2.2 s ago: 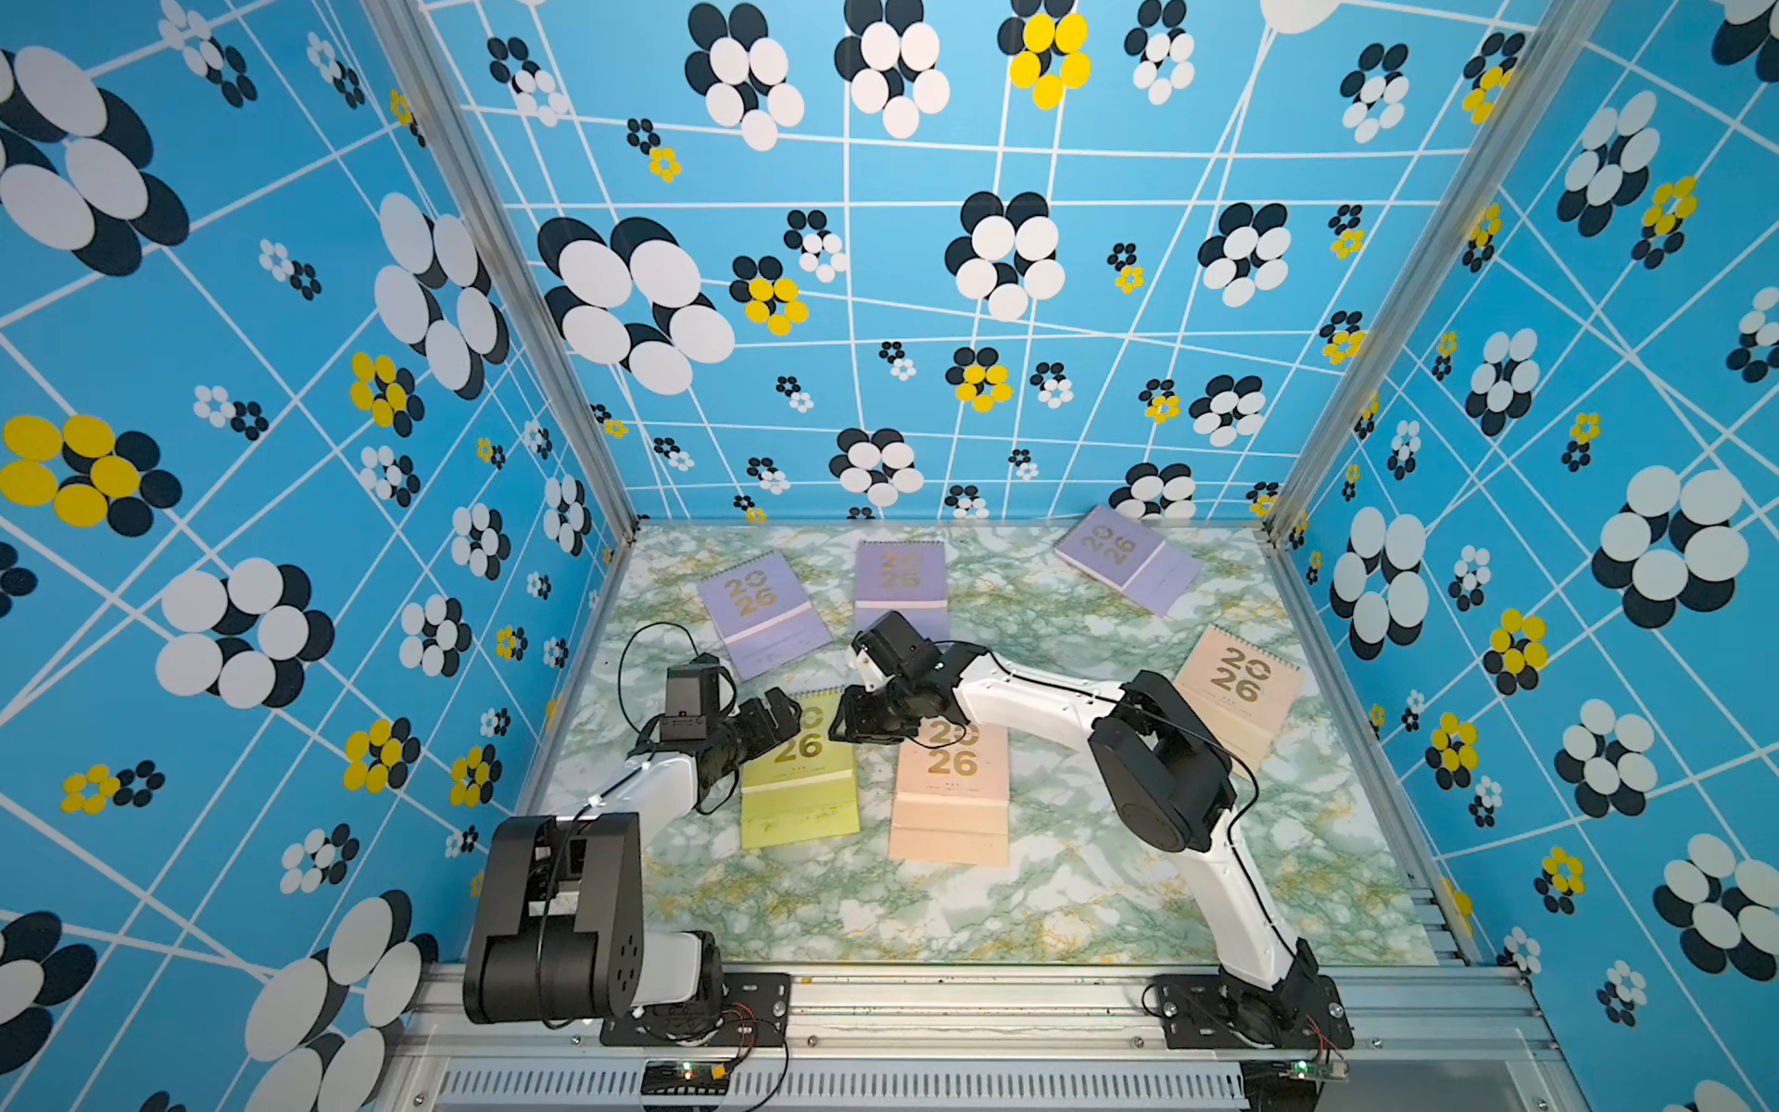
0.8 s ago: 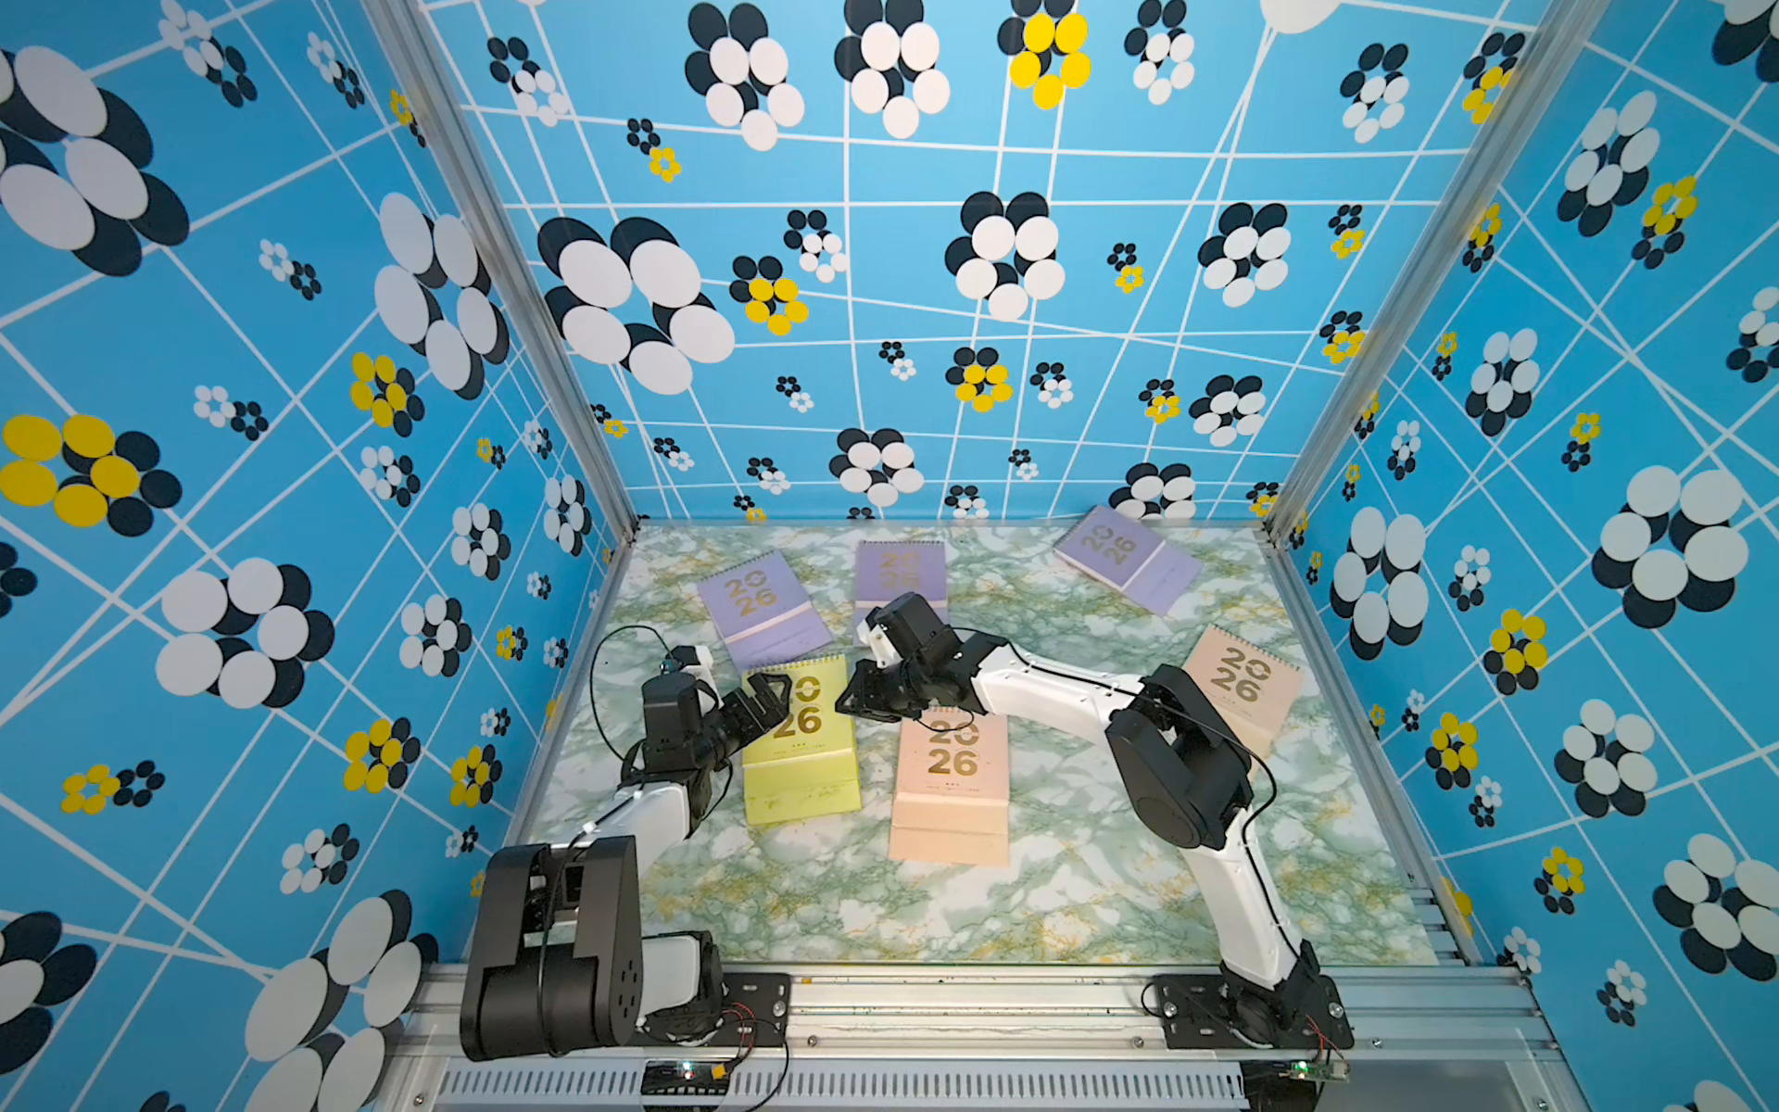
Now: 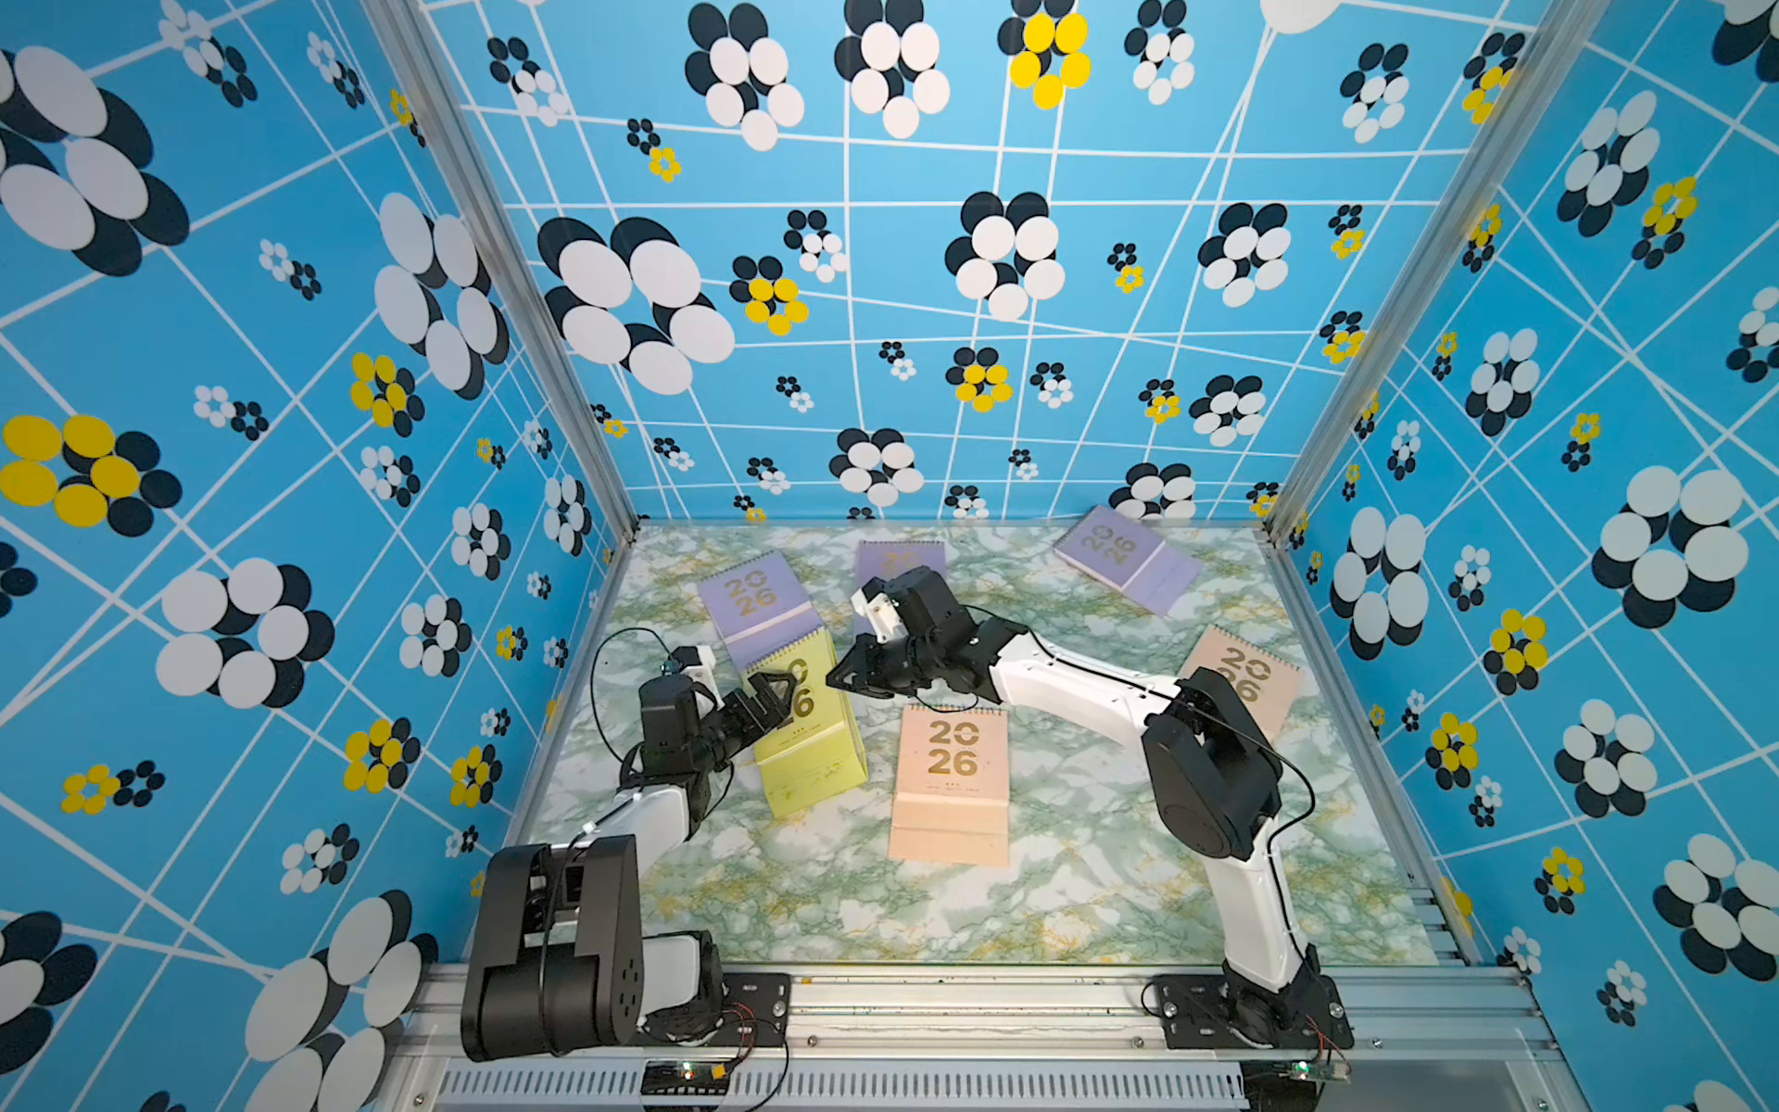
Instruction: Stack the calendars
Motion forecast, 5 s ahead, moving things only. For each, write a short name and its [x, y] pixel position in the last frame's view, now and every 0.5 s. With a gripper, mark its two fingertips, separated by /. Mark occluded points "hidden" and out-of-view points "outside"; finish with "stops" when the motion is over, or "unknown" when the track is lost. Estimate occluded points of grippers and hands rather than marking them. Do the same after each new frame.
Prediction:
yellow-green 2026 calendar: [806, 723] [845, 720] [884, 717] [923, 714] [937, 737] [945, 753] [947, 762] [948, 771] stops
robot's left gripper: [755, 710]/[795, 679] [761, 702]/[798, 673] [766, 672]/[799, 651] [769, 668]/[803, 649] [797, 662]/[830, 651] [818, 666]/[851, 660] [828, 664]/[860, 660] [852, 664]/[884, 665] [884, 678]/[917, 685] [918, 702]/[951, 709] [935, 715]/[968, 720]
robot's right gripper: [826, 682]/[831, 683] [839, 675]/[843, 676] [904, 677]/[909, 678] [951, 677]/[956, 679] [978, 700]/[982, 703] [985, 716]/[988, 719] [989, 724]/[992, 727] [991, 735]/[994, 738] [992, 741]/[995, 744] [996, 745]/[999, 748] [1002, 751]/[1006, 754]

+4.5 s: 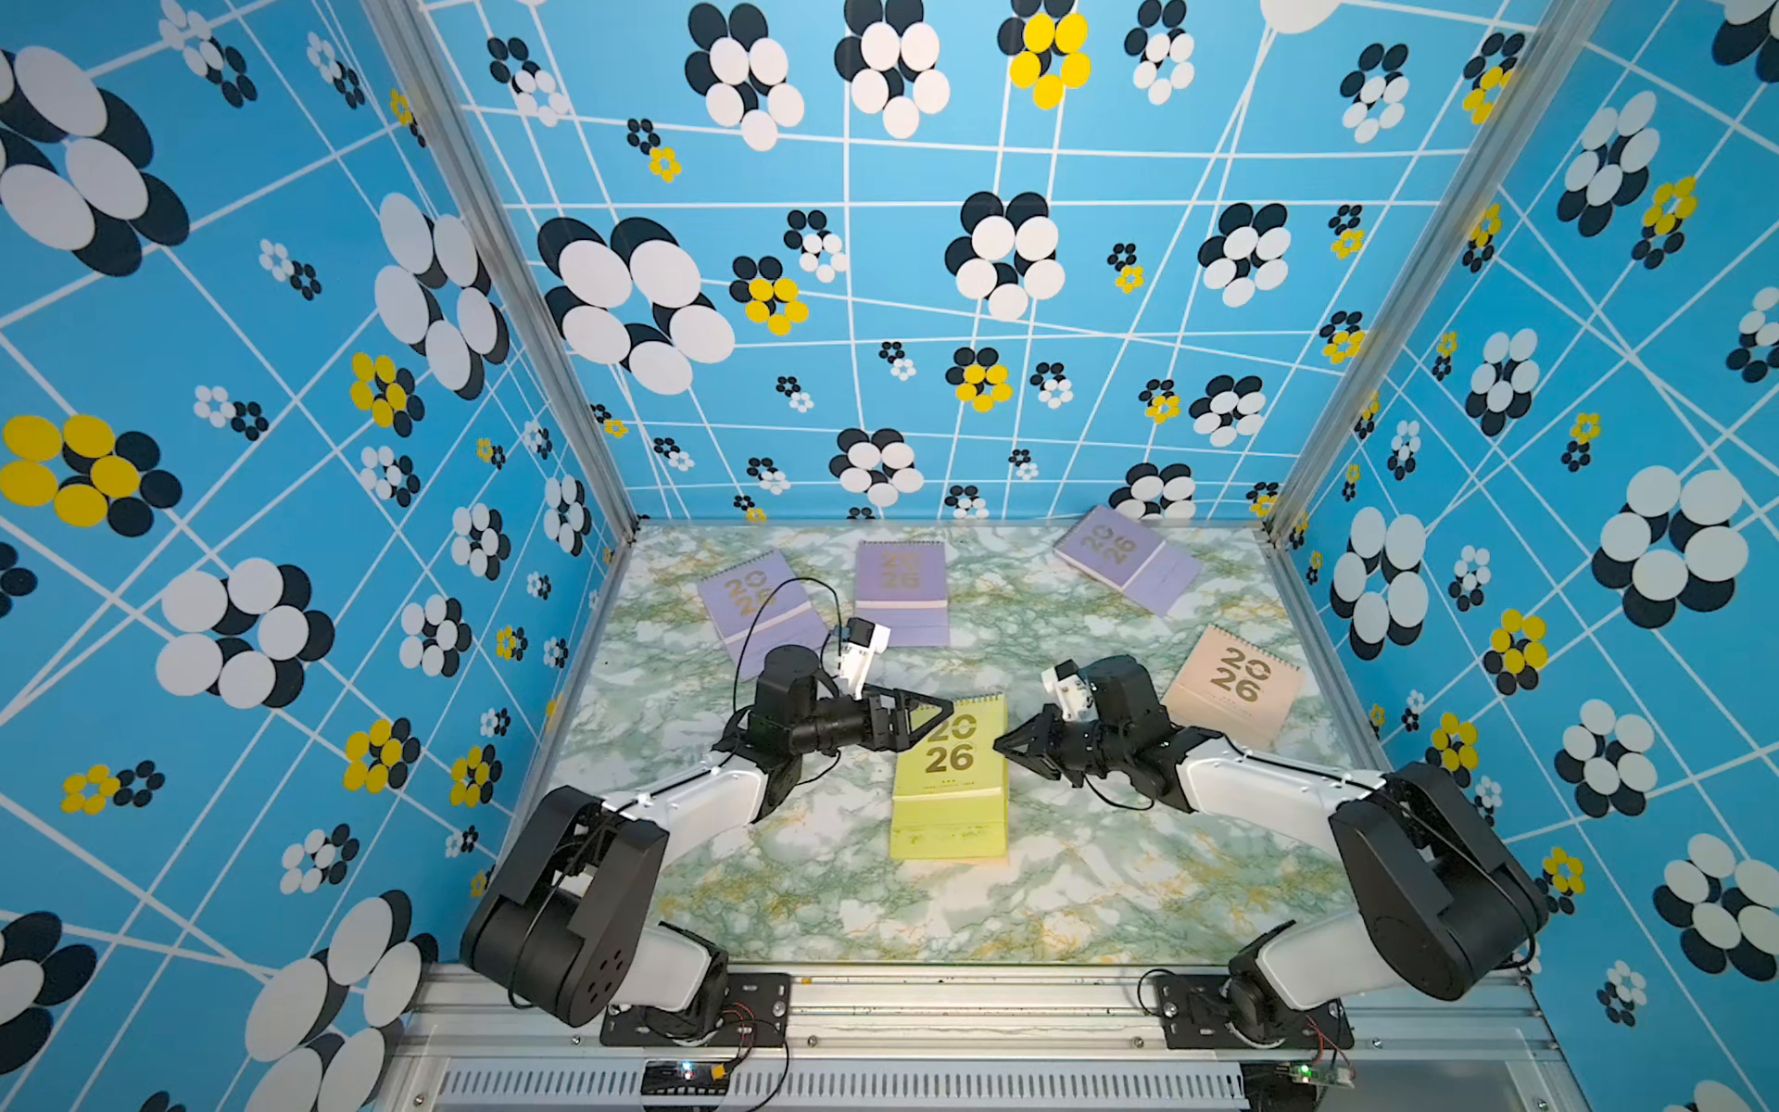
robot's left gripper: [918, 702]/[951, 709] [935, 715]/[968, 720] [941, 724]/[975, 728] [943, 728]/[977, 731] [940, 736]/[974, 737] [941, 736]/[973, 736] [935, 733]/[969, 732] [898, 689]/[947, 697] [842, 686]/[897, 688] [826, 682]/[882, 683] [825, 688]/[880, 688]
robot's right gripper: [996, 745]/[999, 748] [1002, 751]/[1006, 754] [1003, 755]/[1007, 758] [1004, 758]/[1008, 761] [1006, 761]/[1010, 764] [1013, 770]/[1022, 776] [1015, 768]/[1038, 782] [991, 748]/[1034, 766] [980, 750]/[1036, 771] [968, 742]/[1025, 764] [962, 736]/[1020, 758]

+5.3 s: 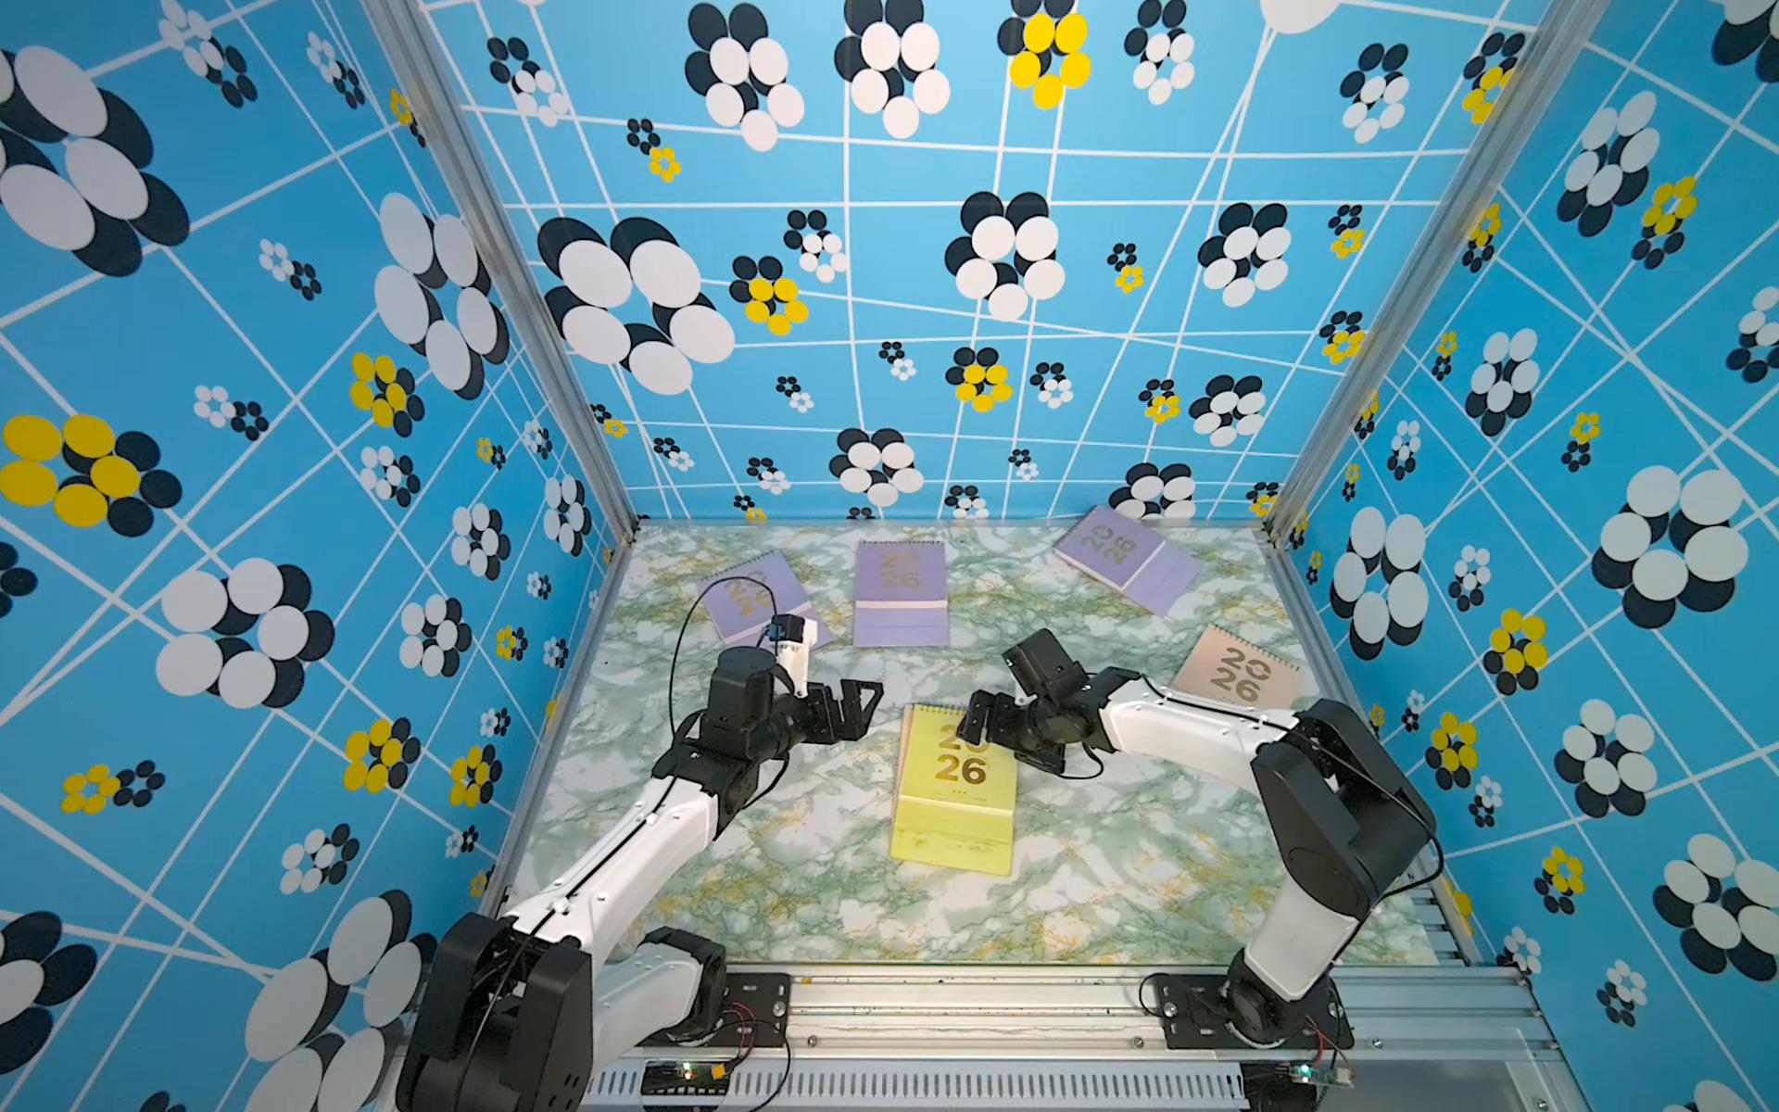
peach 2026 calendar: [1226, 698] [1226, 698] [1226, 698] [1226, 698] [1226, 698] [1226, 698] [1226, 698] [1226, 698] [1215, 693] [1203, 683] [1179, 677]
robot's left gripper: [825, 689]/[881, 689] [827, 691]/[882, 691] [829, 691]/[884, 691] [831, 692]/[885, 692] [831, 692]/[885, 692] [834, 682]/[888, 682] [837, 673]/[889, 673] [839, 667]/[890, 667] [842, 667]/[893, 666] [850, 666]/[901, 665] [896, 632]/[946, 634]
robot's right gripper: [960, 733]/[1017, 755] [955, 731]/[1014, 751] [953, 732]/[1012, 752] [950, 730]/[1009, 750] [968, 725]/[1028, 745] [1155, 657]/[1211, 700] [1268, 676]/[1319, 729] [1259, 672]/[1307, 721] [1229, 666]/[1275, 710] [1214, 654]/[1260, 692] [1186, 659]/[1235, 686]

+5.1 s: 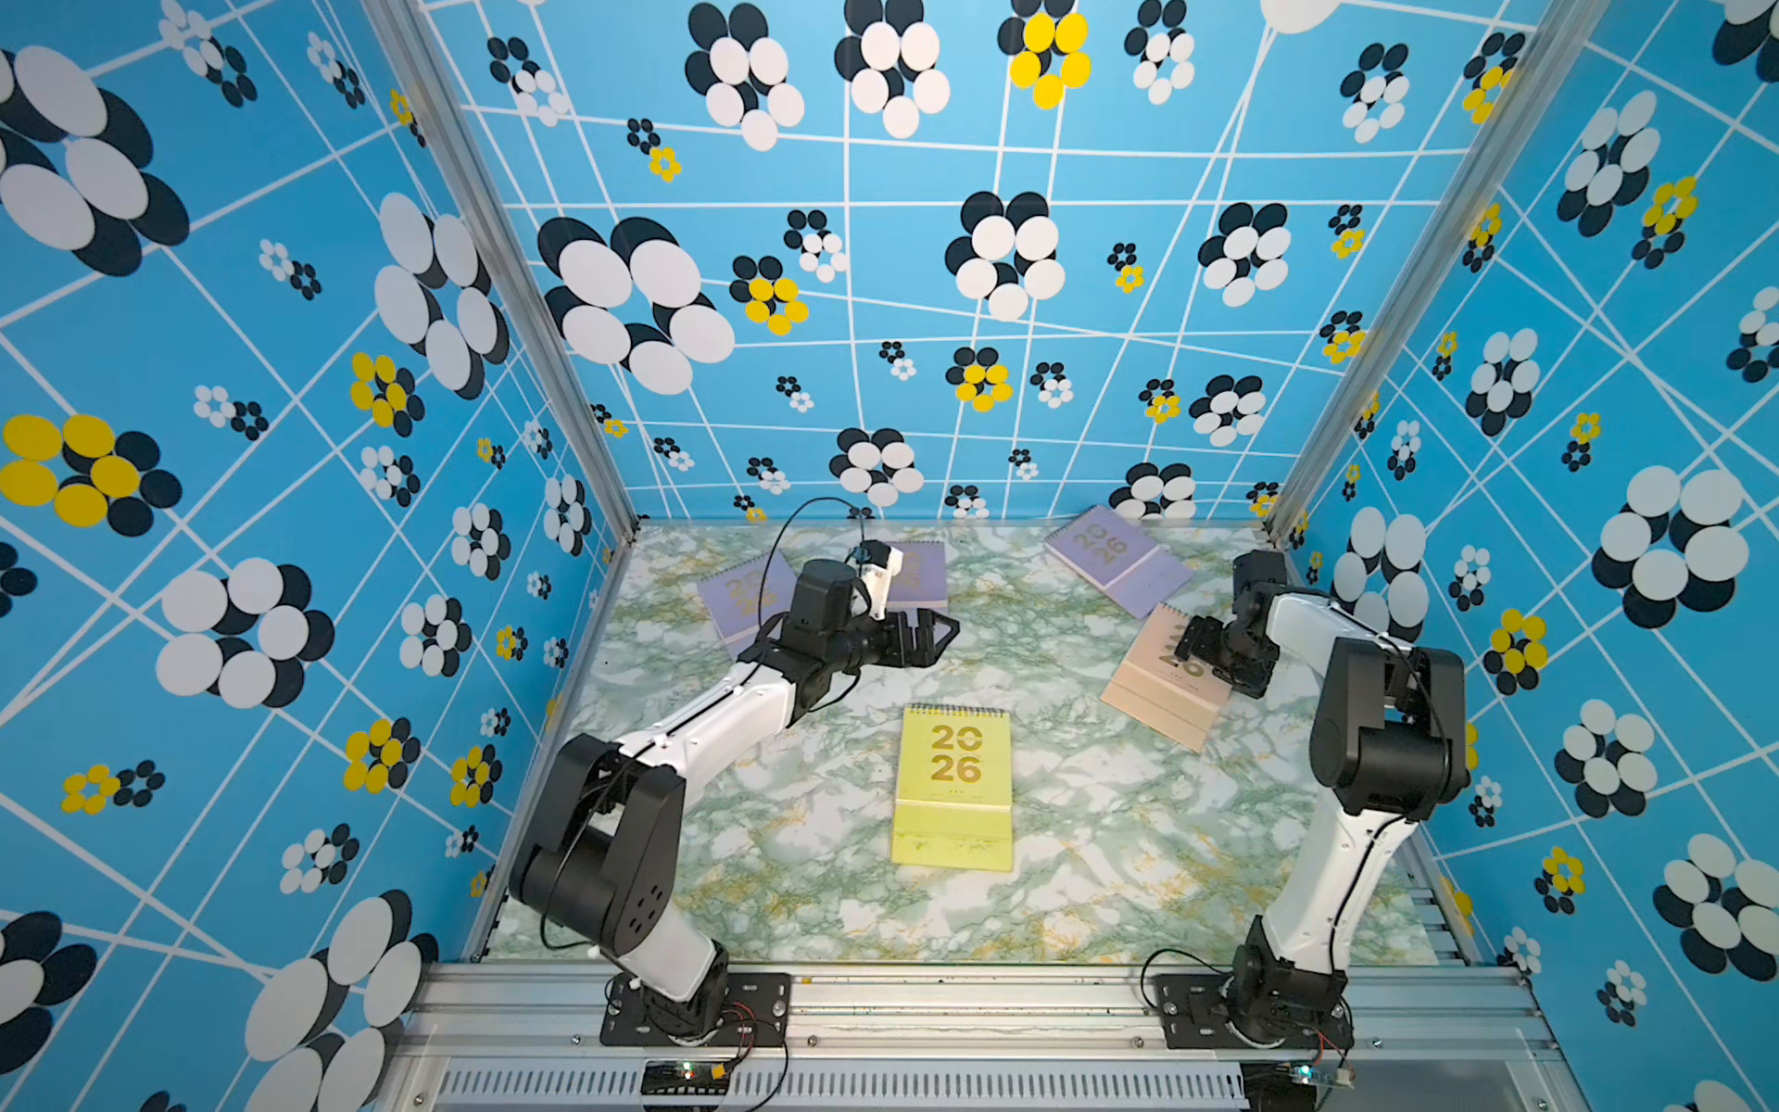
peach 2026 calendar: [1173, 676] [1134, 676] [1120, 687] [1117, 689] stops
robot's left gripper: [907, 625]/[958, 628] [985, 622]/[1035, 629] [1038, 619]/[1089, 627] [1032, 658]/[1084, 663] [1046, 663]/[1098, 667] [1057, 662]/[1110, 663] [1073, 669]/[1125, 670] [1072, 687]/[1123, 686] [1059, 692]/[1115, 696] [1063, 679]/[1118, 683] [1064, 678]/[1111, 681]
robot's right gripper: [1181, 659]/[1230, 686] [1145, 663]/[1192, 682] [1131, 675]/[1179, 694] [1126, 695]/[1174, 713] [1149, 683]/[1197, 708] [1143, 678]/[1186, 706] [1136, 665]/[1174, 693] [1137, 666]/[1174, 692] [1137, 672]/[1175, 698] stops

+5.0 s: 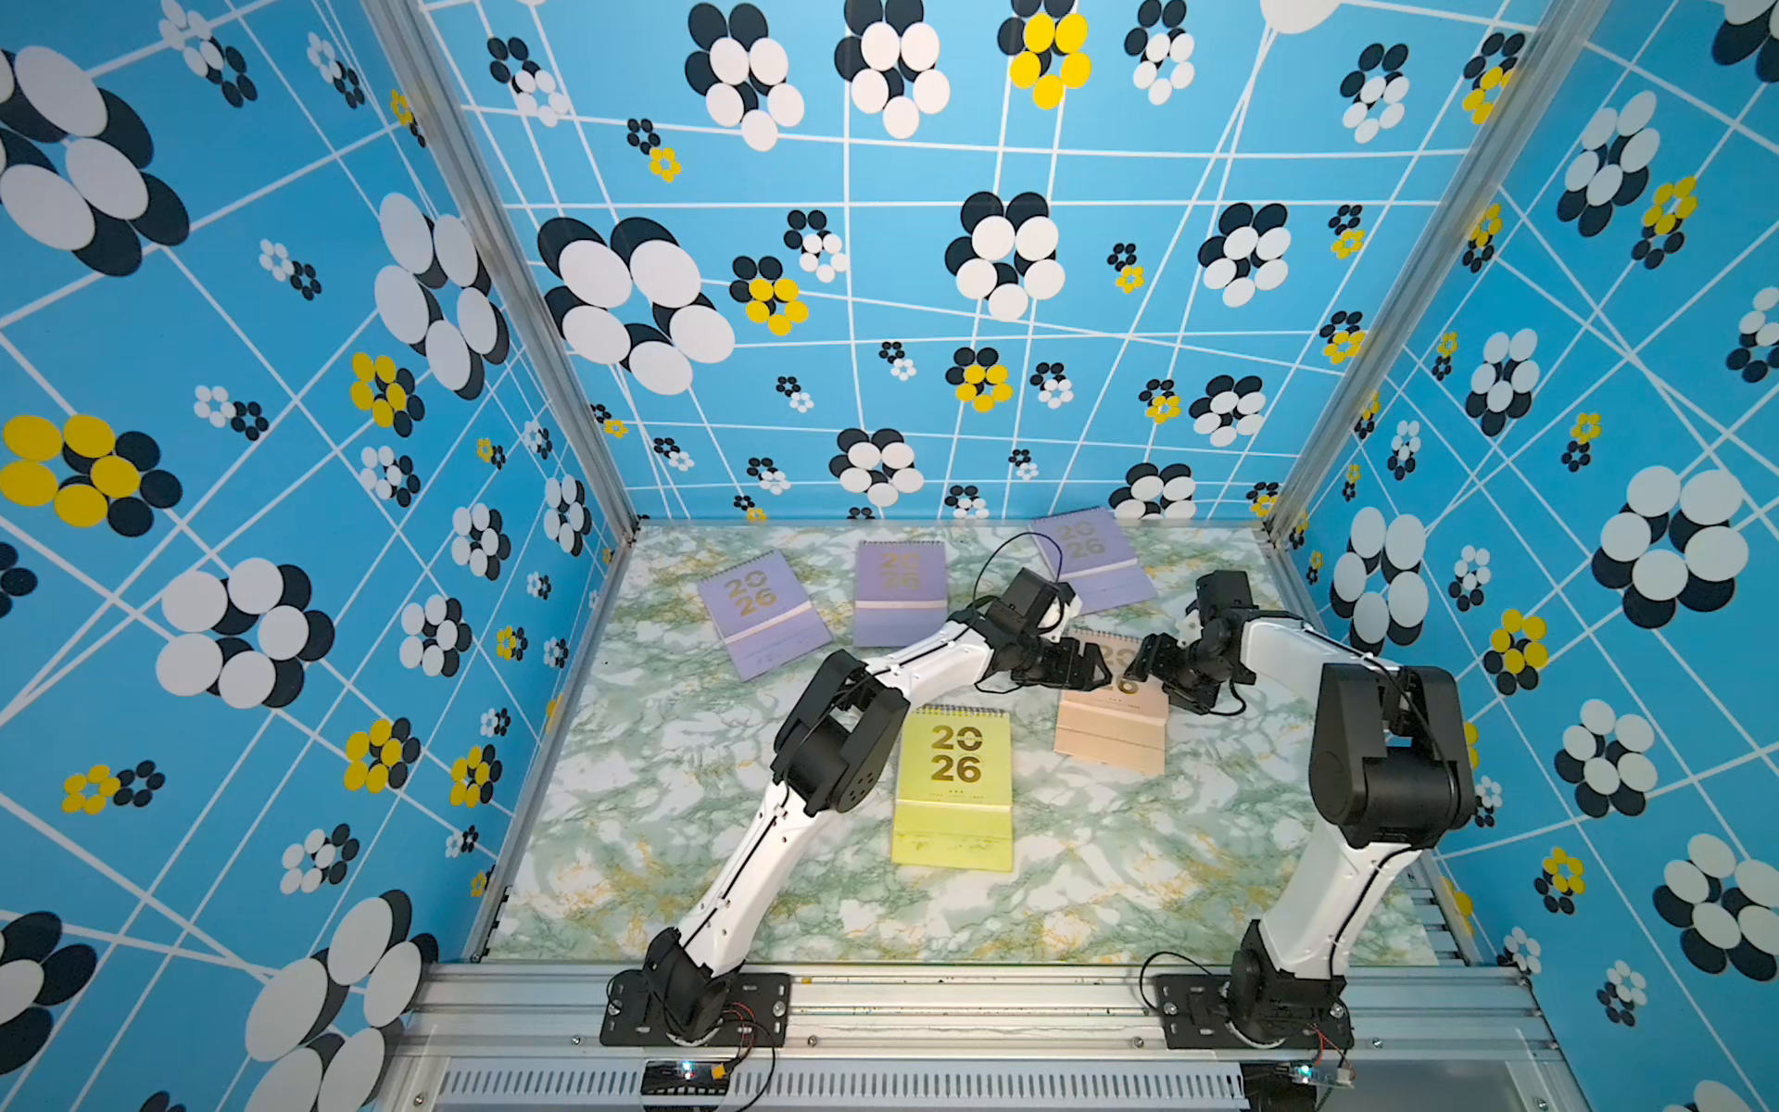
robot's right gripper: [1125, 675]/[1164, 698] [1122, 674]/[1159, 697] [1118, 675]/[1154, 697] [1117, 674]/[1152, 697] [1117, 675]/[1152, 697] [1117, 675]/[1152, 696] [1115, 675]/[1149, 696] [1108, 673]/[1137, 693] [1107, 659]/[1131, 679] [1102, 654]/[1118, 669] [1107, 656]/[1112, 660]

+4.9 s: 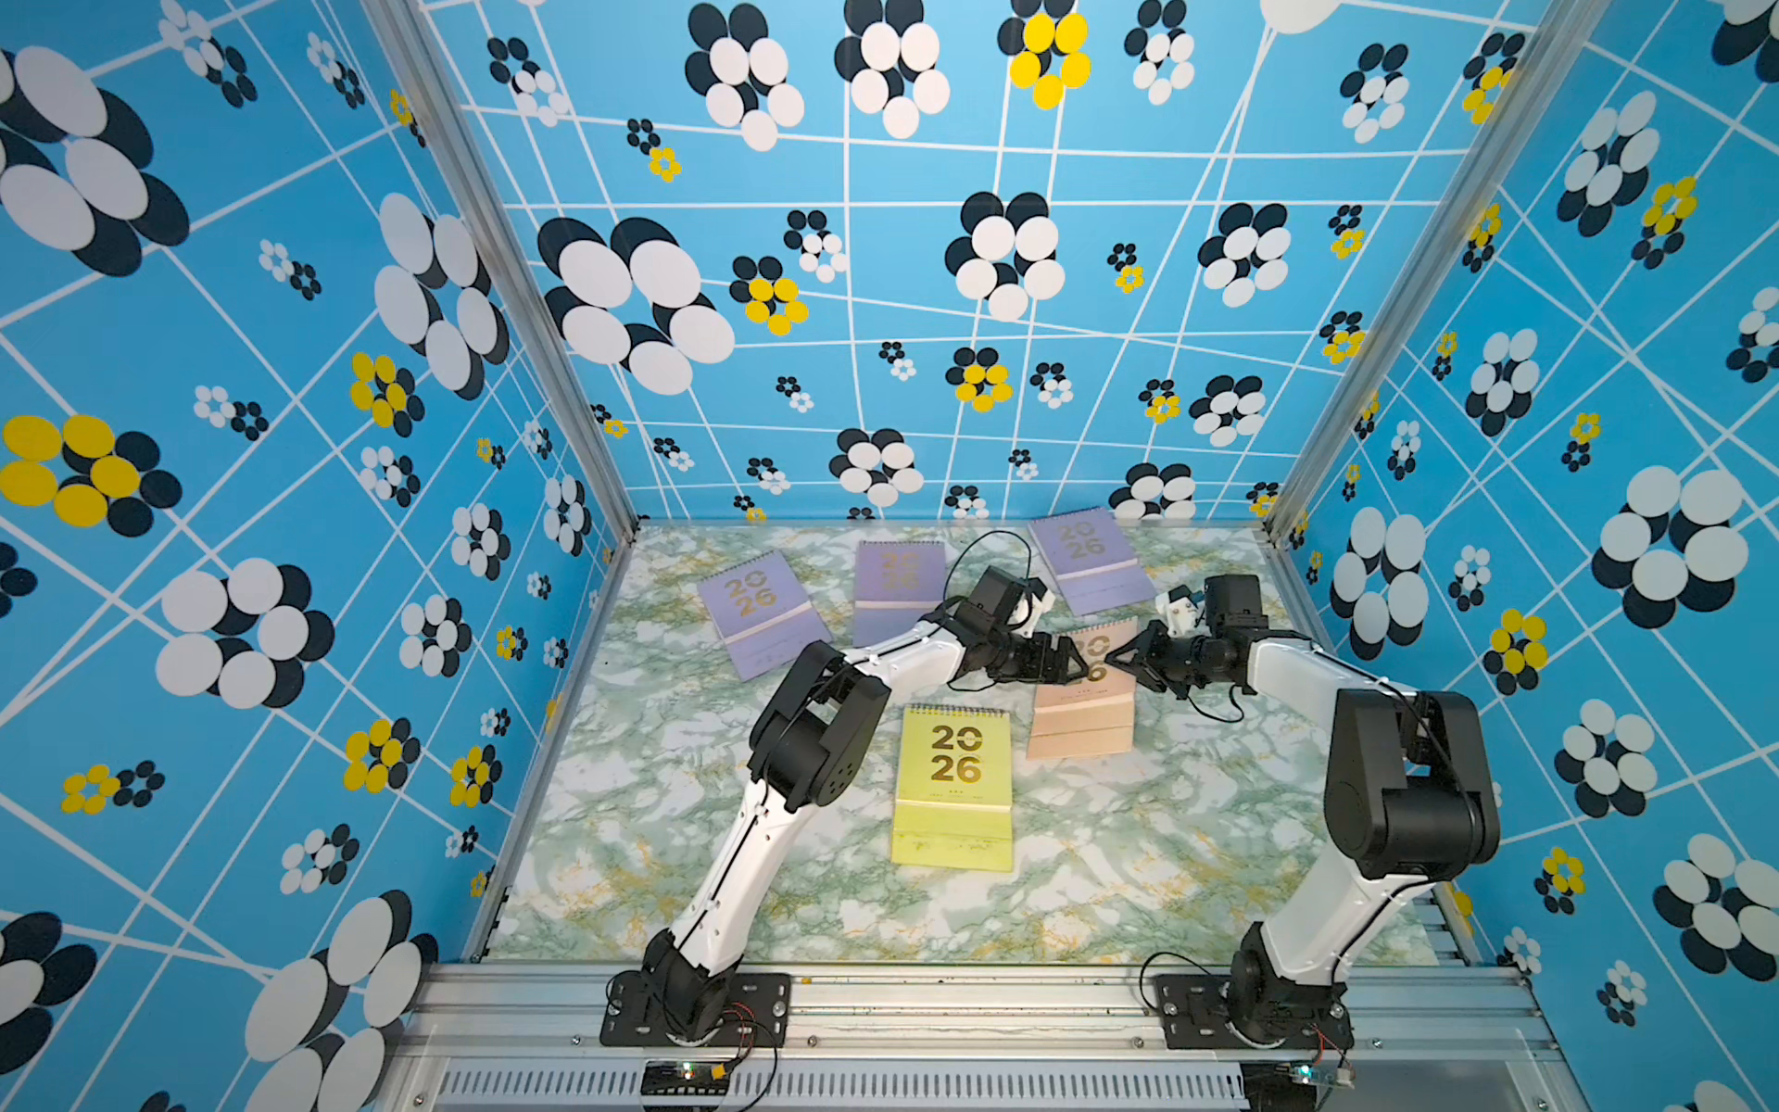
peach 2026 calendar: [1084, 687] [1107, 680] [1088, 665] [1035, 679] [975, 711] [956, 737] [956, 751] [953, 762] stops
robot's left gripper: [1043, 672]/[1089, 672] [1045, 667]/[1091, 667] [1000, 599]/[1047, 602] [929, 610]/[977, 616] [878, 625]/[928, 631] [873, 646]/[921, 656] [877, 654]/[923, 664] [879, 654]/[924, 664] [881, 654]/[925, 664] [885, 651]/[928, 661] [902, 657]/[942, 670]
robot's right gripper: [1107, 659]/[1113, 665] [1127, 650]/[1132, 654] [1125, 620]/[1130, 623] [1038, 639]/[1043, 641] [982, 679]/[986, 682] [977, 699]/[980, 702] [978, 714]/[980, 717] [976, 724]/[979, 728] stops

